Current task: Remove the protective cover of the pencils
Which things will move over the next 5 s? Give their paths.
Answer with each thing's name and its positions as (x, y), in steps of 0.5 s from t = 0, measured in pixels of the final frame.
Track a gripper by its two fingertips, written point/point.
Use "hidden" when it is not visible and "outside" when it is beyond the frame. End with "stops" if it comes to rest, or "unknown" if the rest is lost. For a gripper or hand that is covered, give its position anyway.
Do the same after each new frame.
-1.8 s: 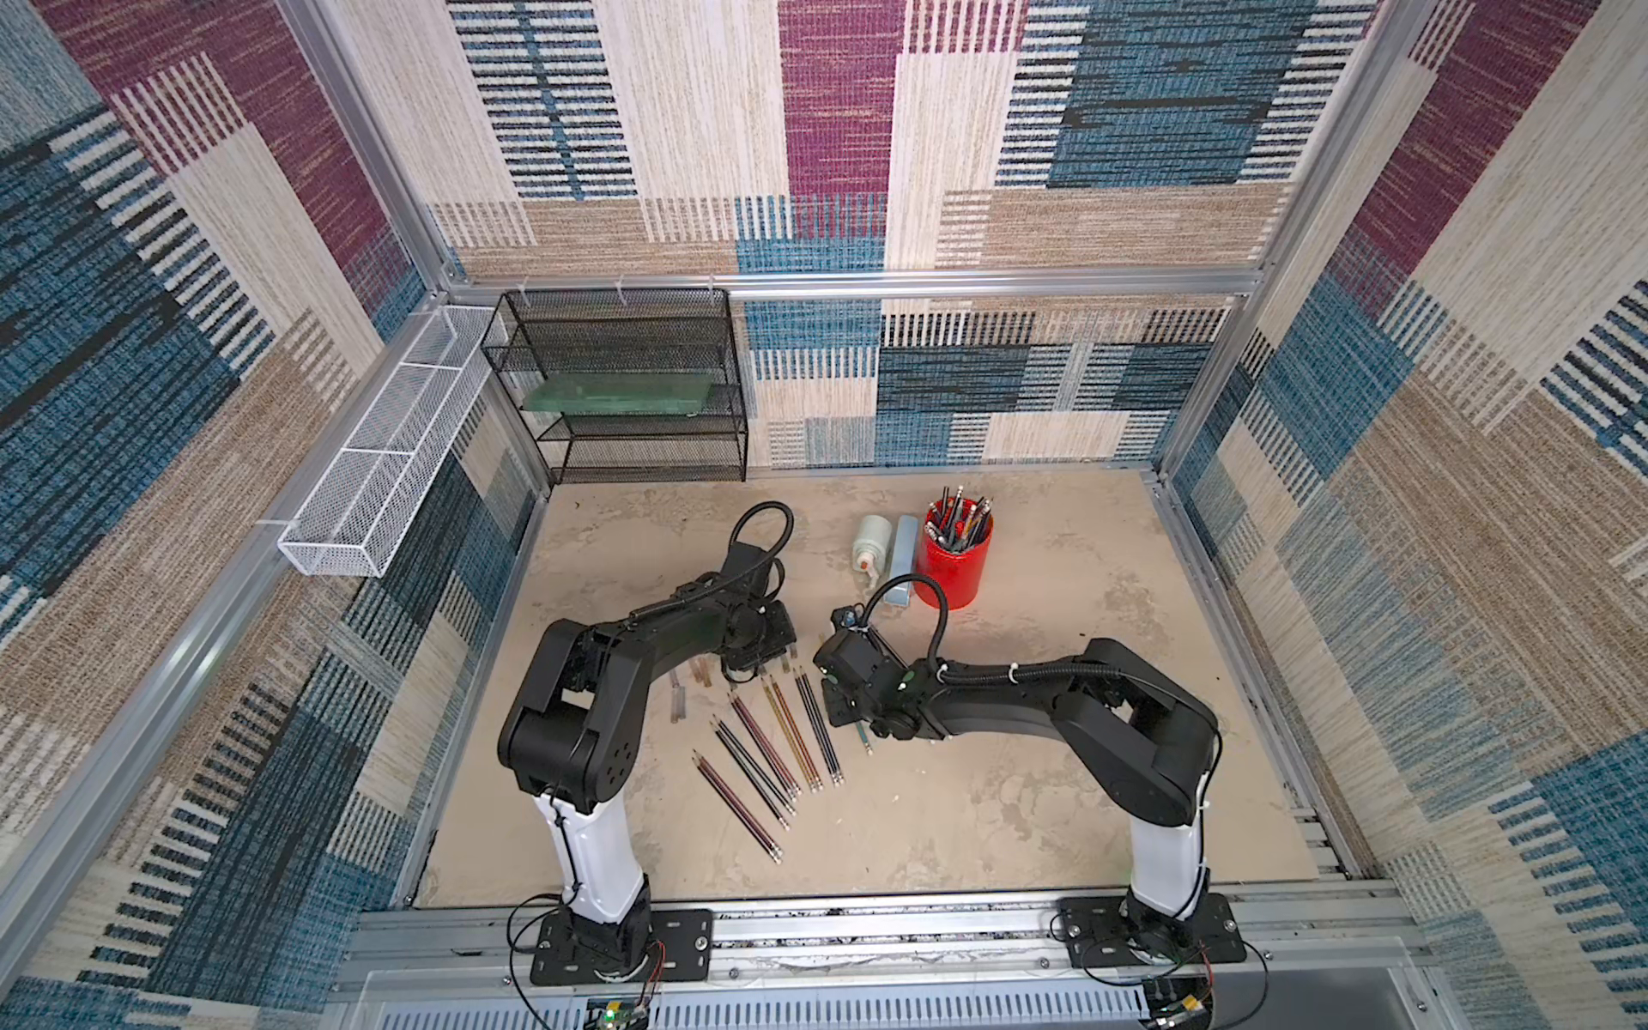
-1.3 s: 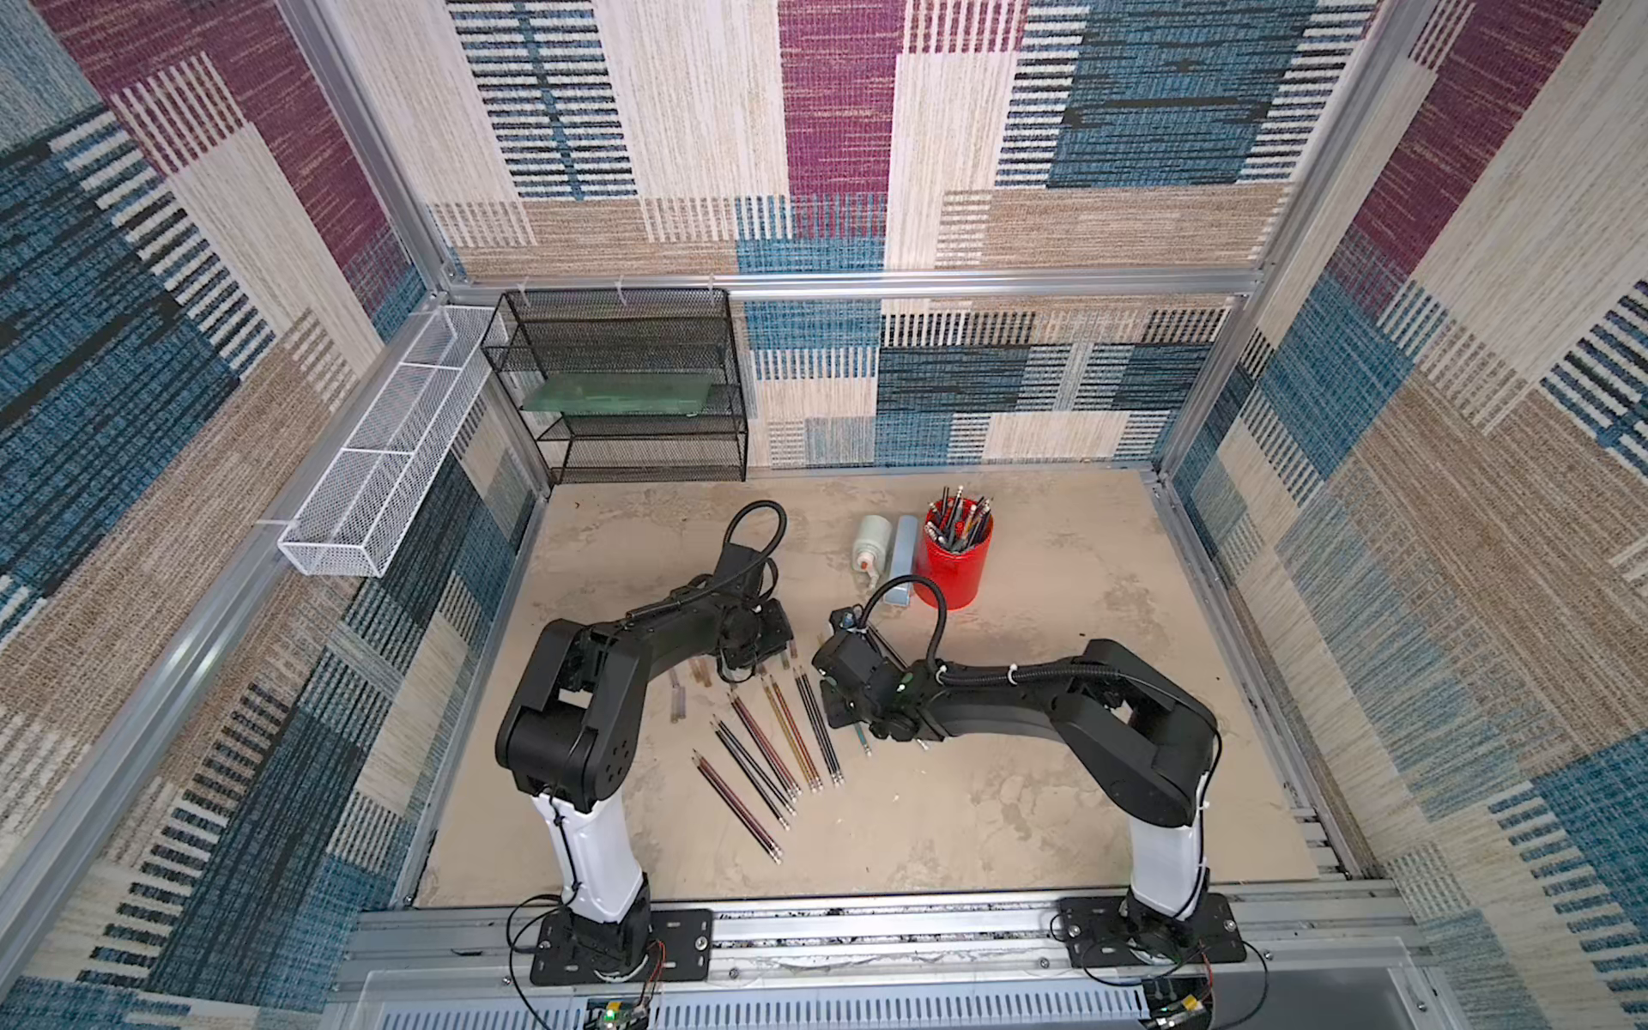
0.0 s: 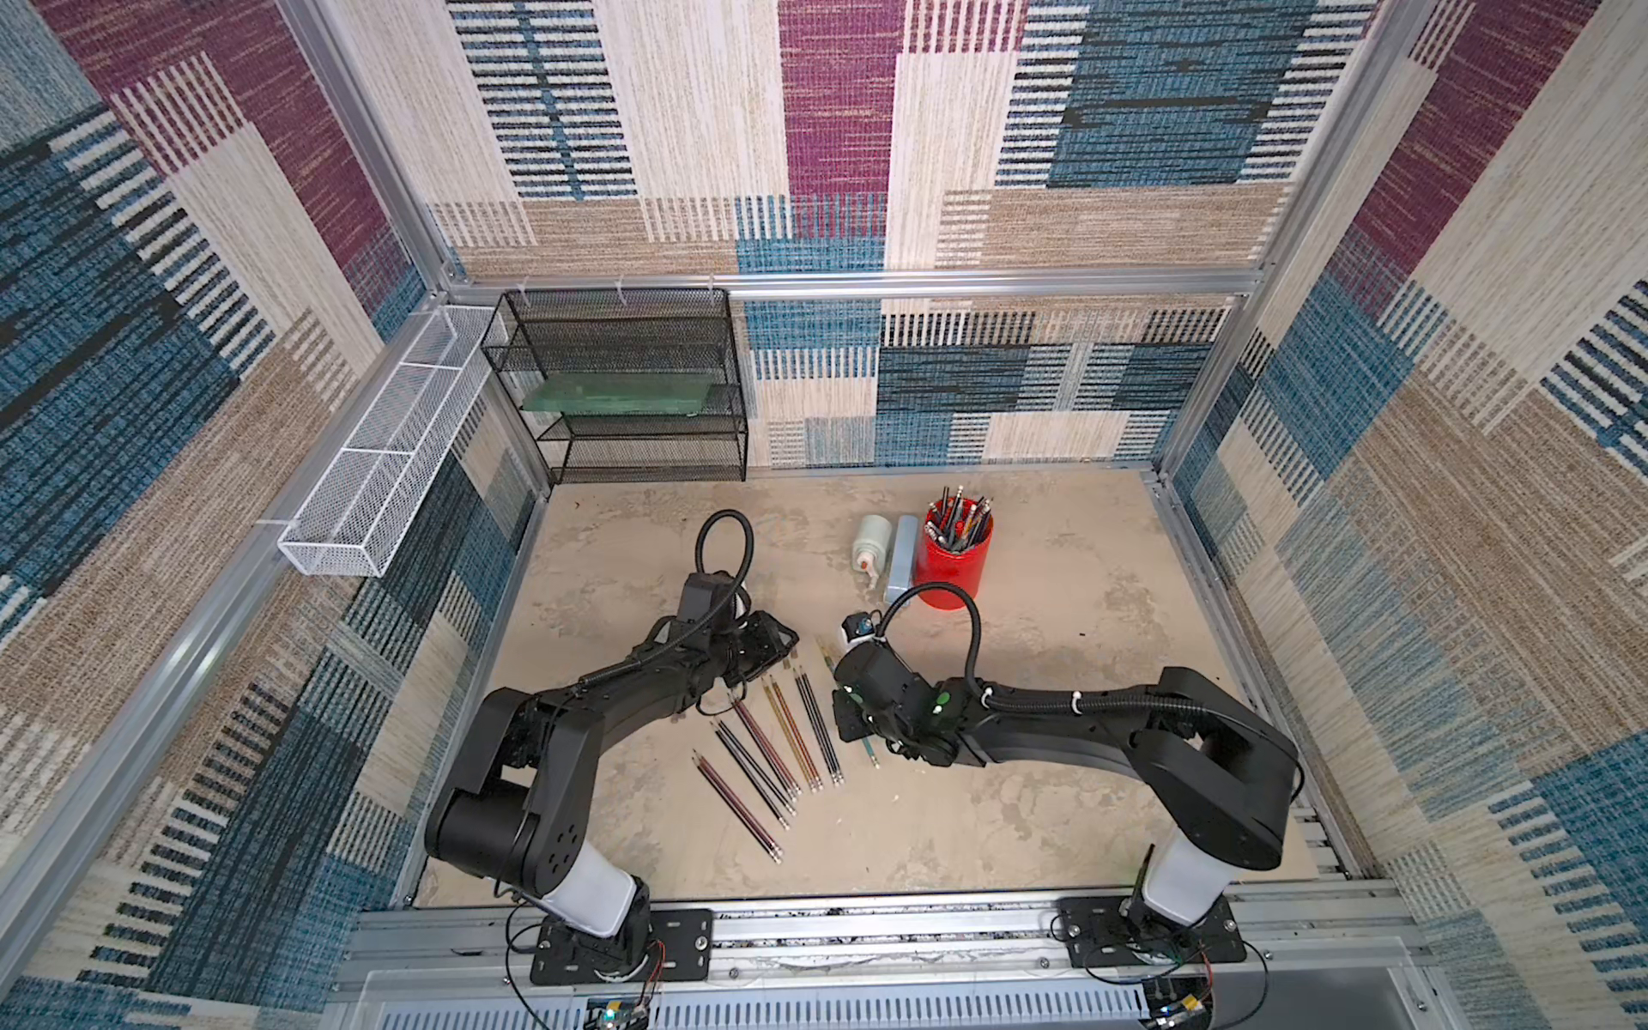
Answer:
robot's left gripper: (782, 648)/(797, 637) (794, 638)/(808, 627) (798, 642)/(810, 631) (803, 641)/(810, 635) (806, 639)/(809, 637) (806, 637)/(809, 634) (808, 639)/(811, 636) (801, 627)/(804, 624) (810, 630)/(814, 628) (818, 638)/(822, 636) (819, 642)/(823, 640)

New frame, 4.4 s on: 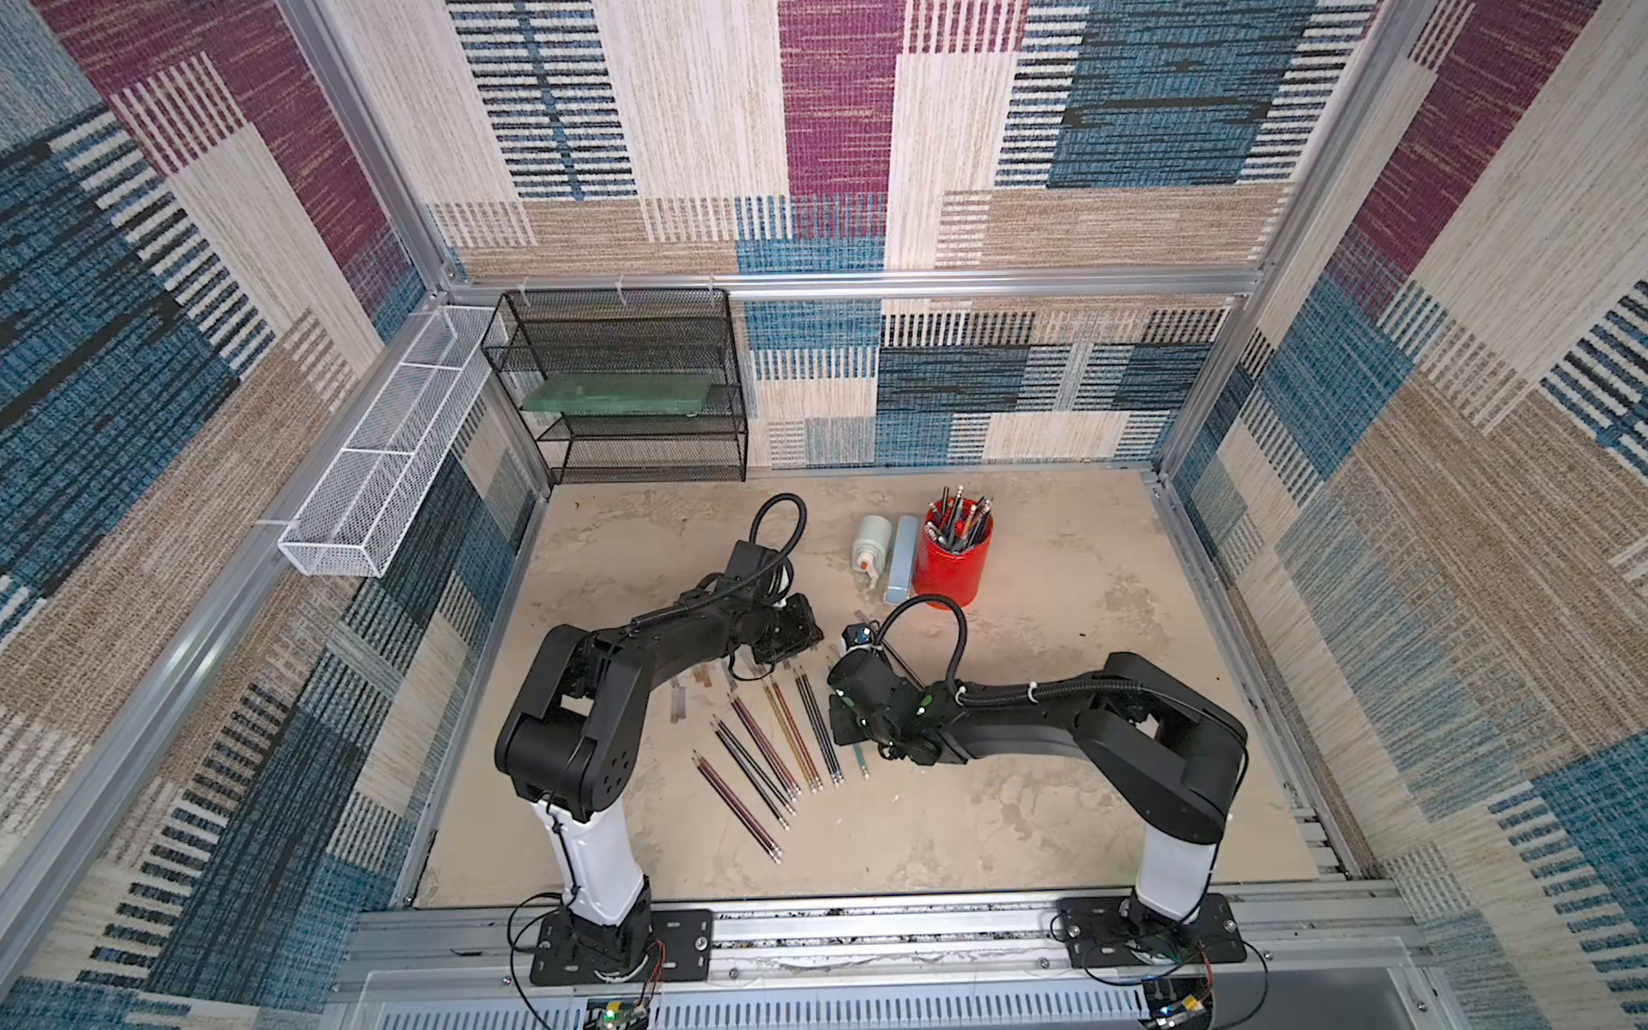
robot's right gripper: (839, 705)/(843, 704) (835, 703)/(839, 702) (830, 703)/(839, 701) (831, 704)/(840, 702) (833, 690)/(845, 687) (863, 683)/(877, 681) (865, 690)/(877, 688) (859, 688)/(865, 687) stops

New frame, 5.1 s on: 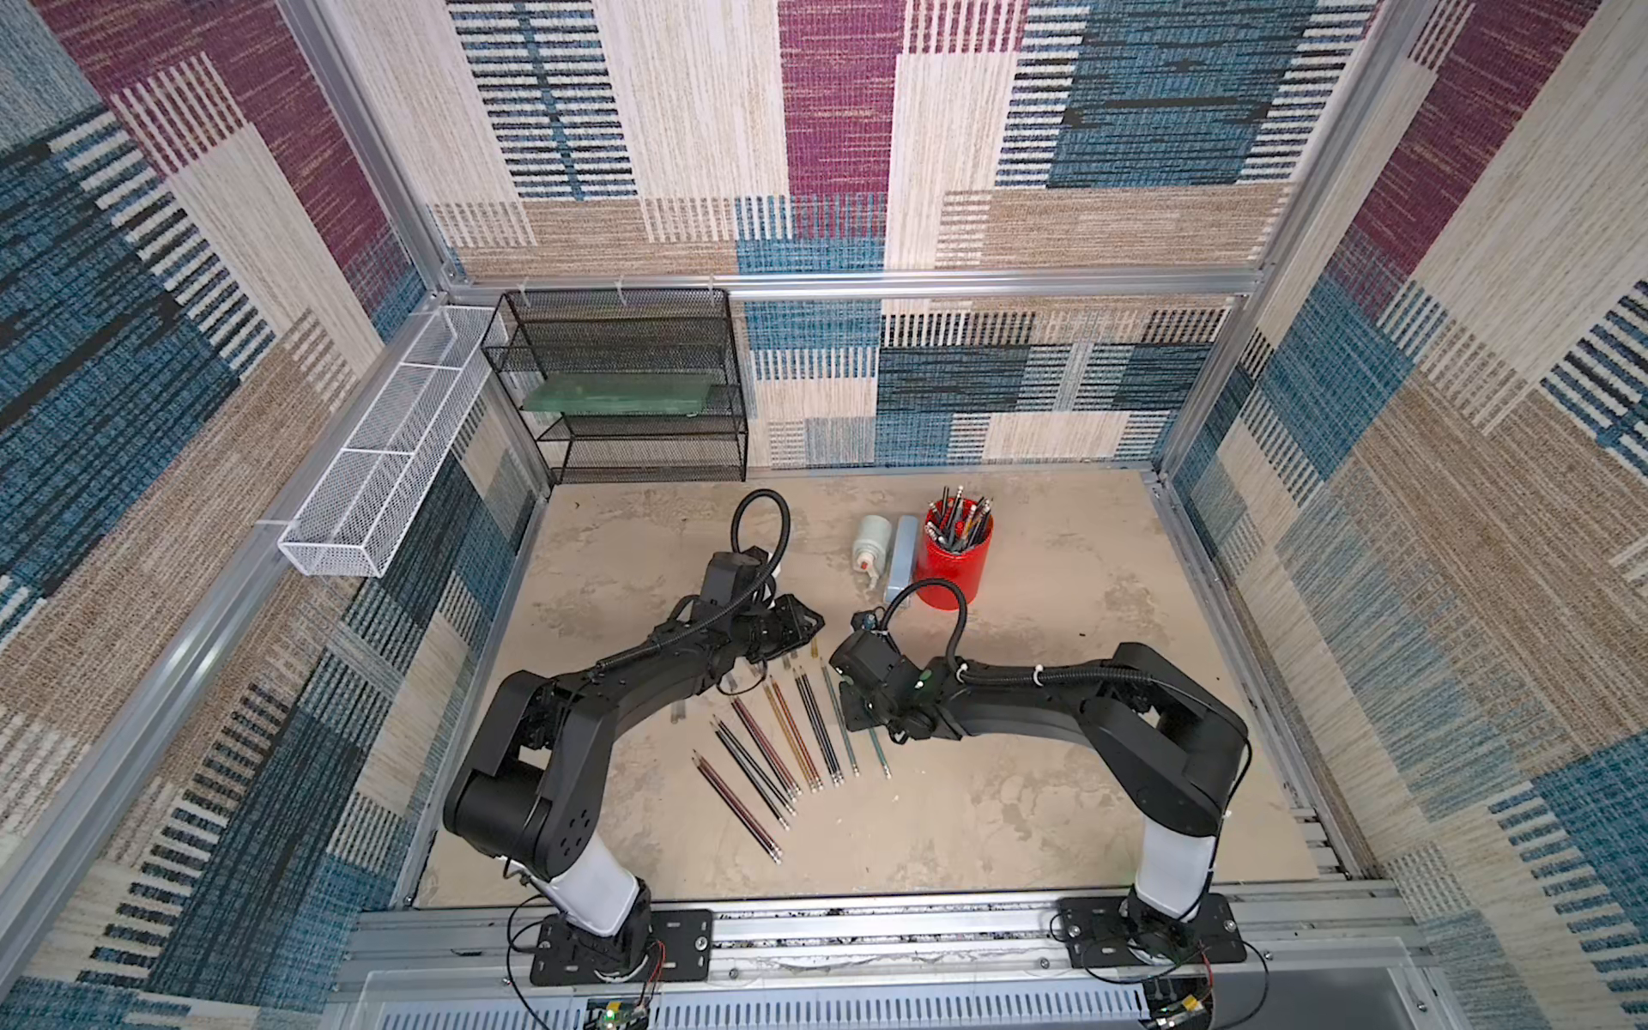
teal pencil: (868, 721) (868, 721) (866, 723) (867, 719) (855, 710) (839, 700) (837, 701) (833, 704) (832, 711) (837, 727) (860, 729)
robot's right gripper: (854, 696)/(863, 694) (855, 694)/(866, 692) (853, 690)/(857, 689) (852, 686)/(857, 684) (836, 670)/(841, 669) (821, 655)/(826, 654) (816, 655)/(826, 653) (813, 657)/(819, 656) (811, 666)/(814, 666) (815, 691)/(818, 691) (846, 685)/(849, 684)

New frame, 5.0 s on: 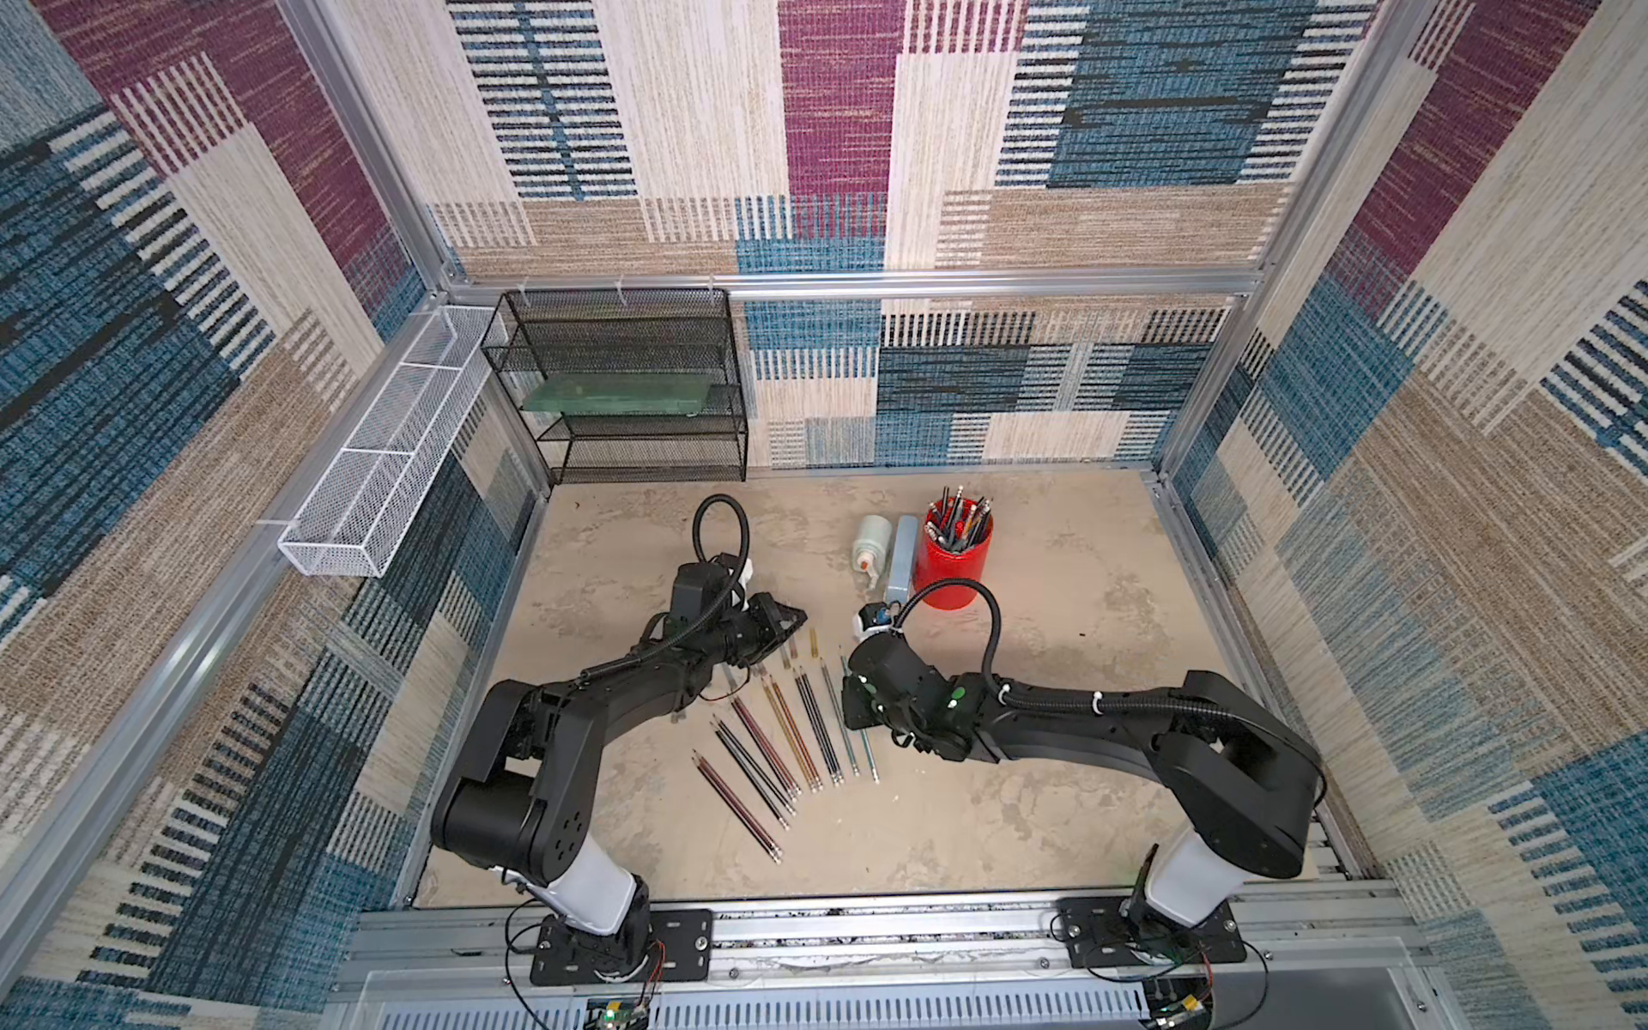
robot's left gripper: (802, 619)/(805, 616) (809, 619)/(812, 616) (811, 623)/(815, 621) (820, 625)/(825, 623) (825, 627)/(830, 626) (828, 635)/(832, 633) stops
robot's right gripper: (846, 685)/(849, 684) (868, 691)/(871, 690) (857, 699)/(860, 699) (842, 693)/(846, 693) (835, 690)/(839, 689) (832, 690)/(840, 688) (831, 687)/(842, 686) (860, 678)/(872, 677) (884, 671)/(897, 671) stops

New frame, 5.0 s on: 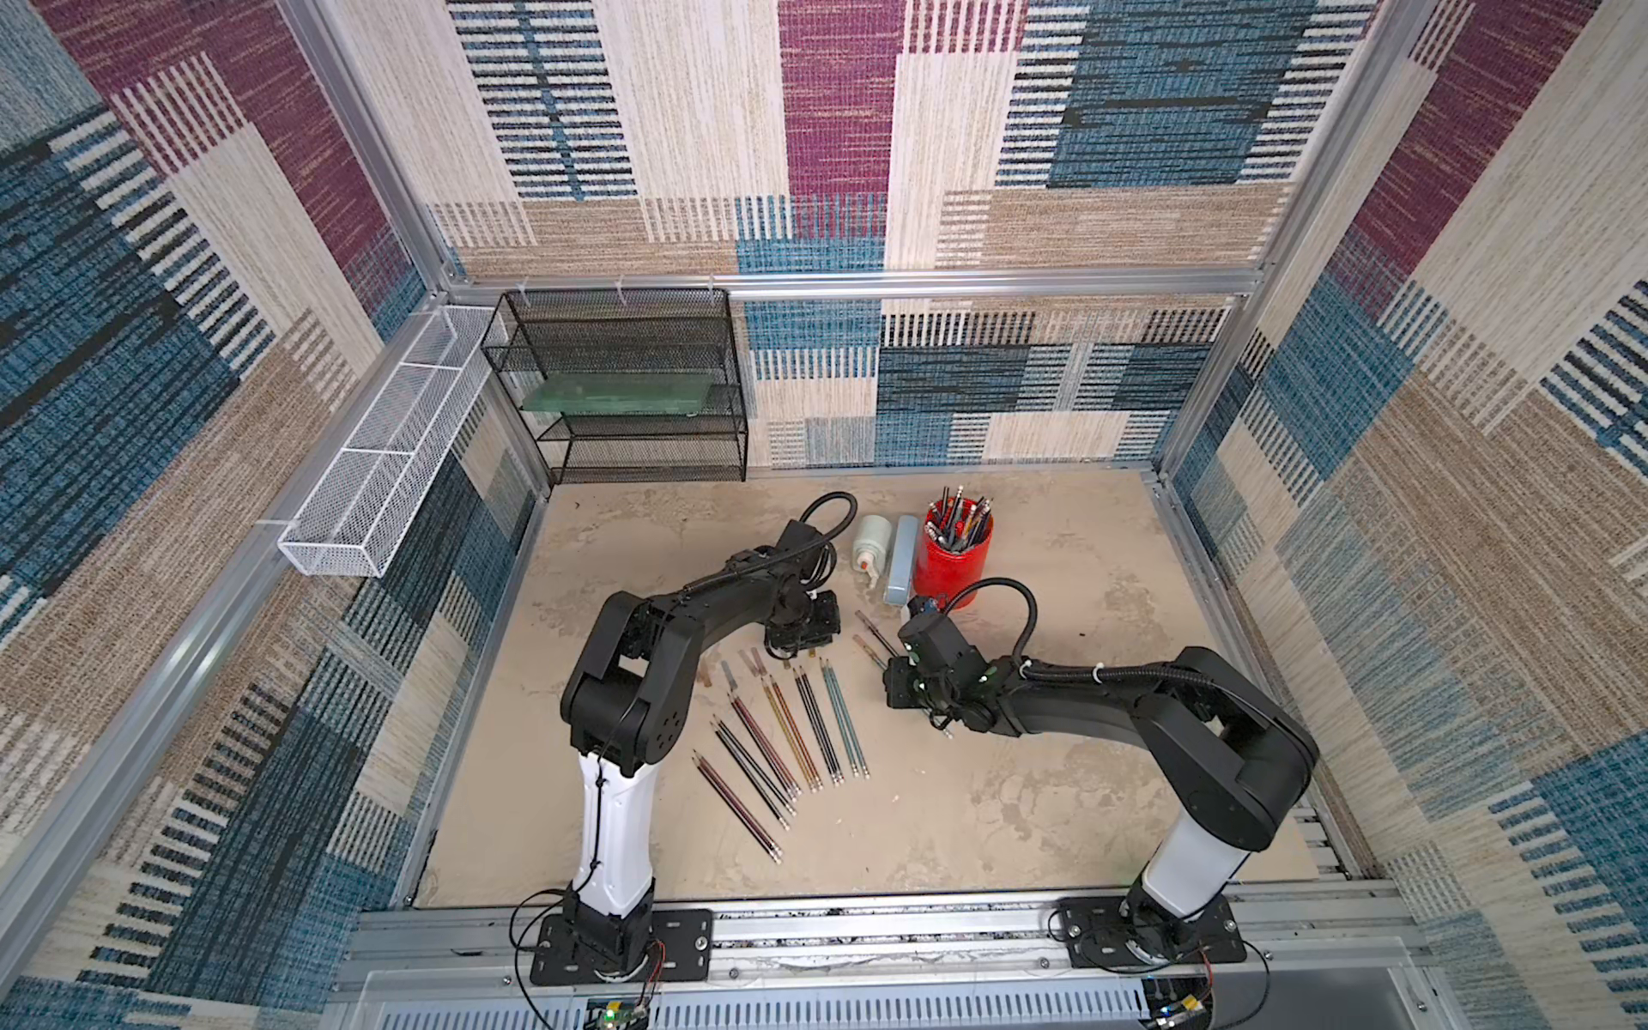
green pencil with clear cap: (896, 682) (896, 682) (894, 686) (889, 692) (888, 697) (884, 704) (877, 713) stops
robot's left gripper: (825, 641)/(833, 640) (821, 642)/(829, 640) (821, 641)/(829, 639) (817, 633)/(826, 631) (771, 627)/(794, 623) (765, 625)/(788, 619) (760, 632)/(779, 620) (786, 631)/(800, 617) stops
robot's right gripper: (885, 676)/(897, 676) (887, 675)/(899, 675) (884, 677)/(896, 677) (877, 680)/(891, 679) (871, 679)/(882, 678) (867, 680)/(871, 680) (868, 686)/(872, 685) (865, 679)/(873, 678) (862, 710)/(875, 706) stops

